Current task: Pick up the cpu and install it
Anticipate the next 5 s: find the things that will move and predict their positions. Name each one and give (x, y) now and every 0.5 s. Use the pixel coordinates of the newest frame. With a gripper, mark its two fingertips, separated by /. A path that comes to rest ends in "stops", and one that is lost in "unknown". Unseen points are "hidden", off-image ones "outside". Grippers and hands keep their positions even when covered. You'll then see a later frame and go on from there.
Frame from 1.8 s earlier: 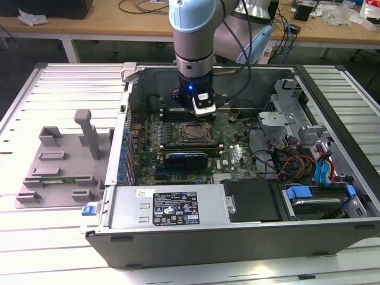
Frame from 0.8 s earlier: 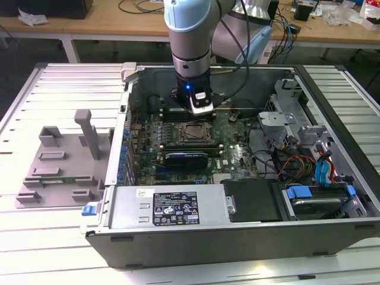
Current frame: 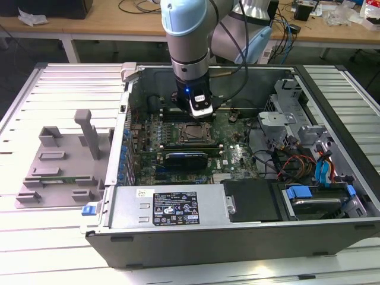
gripper: (198, 122)/(198, 122) (199, 121)/(199, 121) (199, 116)/(199, 116) (199, 115)/(199, 115) (200, 118)/(200, 118) (200, 120)/(200, 120) (200, 124)/(200, 124) (199, 129)/(199, 129) (198, 129)/(197, 129) stops

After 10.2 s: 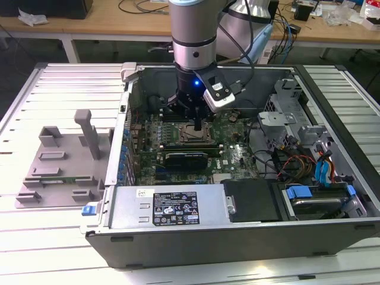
gripper: (198, 129)/(198, 129) (198, 132)/(198, 132) (199, 134)/(199, 134) (197, 136)/(197, 136) (194, 136)/(194, 136) (193, 136)/(193, 136) (192, 137)/(191, 137) (191, 137)/(191, 137) (190, 138)/(190, 138) (189, 139)/(189, 139) (186, 139)/(186, 139)

